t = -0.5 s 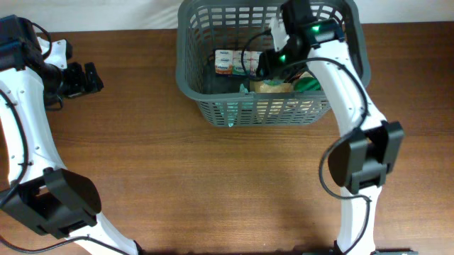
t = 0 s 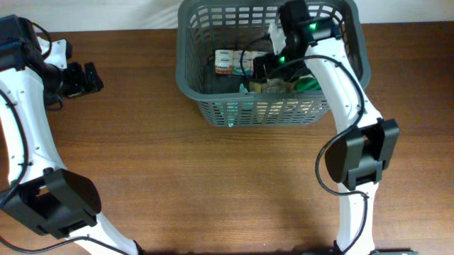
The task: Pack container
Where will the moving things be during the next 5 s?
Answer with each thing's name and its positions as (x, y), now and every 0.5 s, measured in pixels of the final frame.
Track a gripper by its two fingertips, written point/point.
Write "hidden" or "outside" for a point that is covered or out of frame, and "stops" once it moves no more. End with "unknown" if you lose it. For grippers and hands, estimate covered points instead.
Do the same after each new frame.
robot's left gripper: (67, 96)/(102, 86) (67, 96)/(102, 86) (67, 96)/(102, 86) (67, 96)/(102, 86) (67, 96)/(102, 86) (67, 96)/(102, 86) (67, 96)/(102, 86) (89, 108)/(127, 101) (100, 115)/(149, 123) (113, 147)/(157, 152) (124, 156)/(163, 160)
robot's right gripper: (256, 79)/(286, 73) outside outside outside (370, 154)/(419, 161) (334, 168)/(371, 171) stops

